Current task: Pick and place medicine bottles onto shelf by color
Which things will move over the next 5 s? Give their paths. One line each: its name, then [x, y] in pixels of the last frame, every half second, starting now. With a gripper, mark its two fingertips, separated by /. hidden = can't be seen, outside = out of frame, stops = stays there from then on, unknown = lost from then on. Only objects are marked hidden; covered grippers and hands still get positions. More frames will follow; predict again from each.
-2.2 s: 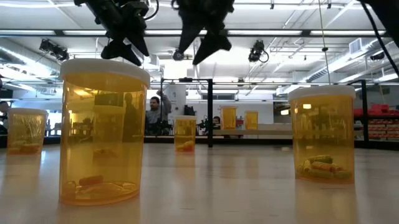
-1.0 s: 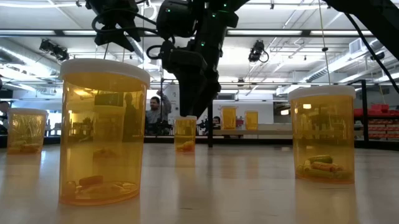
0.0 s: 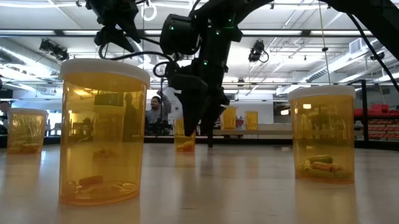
amber pill bottle with white cap: [185, 134] [185, 134] [185, 134] [189, 127] [194, 118] [214, 99] [253, 95] [271, 105] [262, 115] [259, 118] [258, 118]
robot's left gripper: [133, 52]/[140, 43] [133, 52]/[140, 43] [133, 52]/[140, 44] [135, 52]/[141, 43] [134, 52]/[140, 44] [131, 54]/[137, 45] [126, 56]/[132, 48] [133, 53]/[139, 45] stops
robot's right gripper: [189, 135]/[203, 135] [182, 132]/[198, 134] [181, 131]/[196, 132] [180, 130]/[193, 132] [194, 105]/[204, 109] [221, 91]/[229, 94] [255, 78]/[263, 80] [276, 98]/[286, 99] [261, 110]/[271, 110] [257, 109]/[266, 109] [256, 110]/[267, 110]

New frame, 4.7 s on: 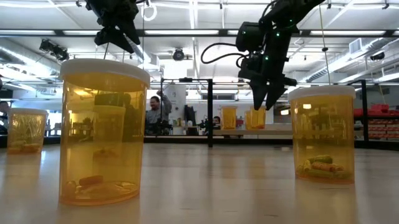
robot's left gripper: [133, 53]/[139, 45] [133, 53]/[139, 45] [133, 53]/[140, 44] [150, 42]/[157, 30] [158, 32]/[164, 18] [166, 13]/outside [162, 5]/outside outside outside outside outside
robot's right gripper: [257, 110]/[267, 110] [255, 110]/[268, 110] [257, 91]/[273, 96] [257, 65]/[270, 77] outside/[232, 20] outside/[194, 18] [210, 9]/[228, 40] [254, 40]/[278, 67] [283, 82]/[311, 95] [316, 127]/[346, 126] [316, 124]/[346, 126]

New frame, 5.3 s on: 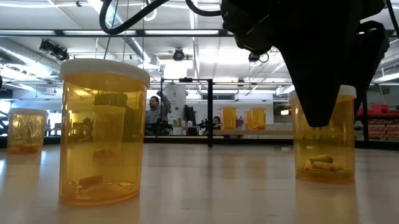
amber bottle with yellow-green capsules: [324, 134] [303, 108] [283, 82] [267, 68] [267, 72] [274, 88] [276, 103] [276, 112] [281, 117] stops
robot's left gripper: outside outside outside outside outside outside [148, 1]/outside outside stops
robot's right gripper: [320, 125]/[345, 126] [319, 125]/[340, 126] [283, 89]/[305, 94] [260, 58]/[278, 62] [260, 70]/[272, 71] [272, 84]/[282, 83] [273, 107]/[284, 106] [273, 110]/[285, 109] [278, 118]/[290, 117] stops

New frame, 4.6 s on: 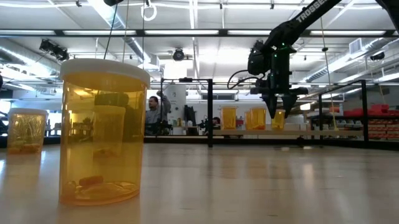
robot's left gripper: outside outside outside outside [131, 14]/outside [96, 42]/[101, 29] [48, 70]/[44, 64] [46, 83]/[44, 73] [34, 94]/[38, 86] [29, 110]/[26, 109] [32, 118]/[24, 121]
robot's right gripper: [273, 118]/[285, 118] [276, 118]/[288, 118] [273, 118]/[288, 118] [272, 114]/[288, 114] [276, 99]/[291, 98] [255, 70]/[271, 73] [249, 42]/[272, 50] [253, 29]/[274, 39] [256, 30]/[268, 39] stops

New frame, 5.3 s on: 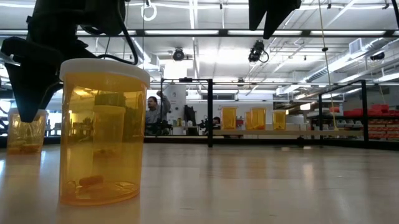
scuffed amber pill bottle: [27, 131] [34, 131] [107, 114] [190, 104] [214, 113] [223, 126] [228, 134] stops
robot's left gripper: [34, 120]/[26, 122] [43, 121]/[39, 122] [110, 106]/[111, 101] [191, 98]/[196, 94] [223, 109]/[230, 106] [225, 120]/[233, 117] [217, 114]/[226, 110] [198, 80]/[201, 71] [188, 45]/[189, 31] [173, 2]/outside [143, 19]/[143, 6]
robot's right gripper: [254, 32]/[266, 39] [254, 32]/[267, 40] [274, 19]/[287, 29] outside/[300, 5] outside/[305, 1] outside/[306, 1] outside/[306, 1] outside outside outside [228, 5]/[239, 21]

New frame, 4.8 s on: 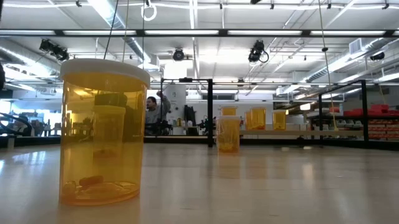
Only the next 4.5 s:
scuffed amber pill bottle: [228, 134] [228, 134] [228, 134] [228, 134] [228, 134] [228, 134] [228, 134] [228, 134] [227, 134] [248, 125]
robot's left gripper: outside [119, 39]/[122, 25] [115, 38]/[119, 23] [116, 38]/[121, 23] [119, 37]/[123, 24] stops
robot's right gripper: outside/[253, 3] [214, 52]/[231, 66] [212, 96]/[235, 103] [215, 116]/[239, 119] [215, 116]/[240, 120] [215, 115]/[240, 120] [220, 125]/[246, 129] [214, 124]/[240, 129] [218, 125]/[237, 128] [234, 121]/[248, 123]

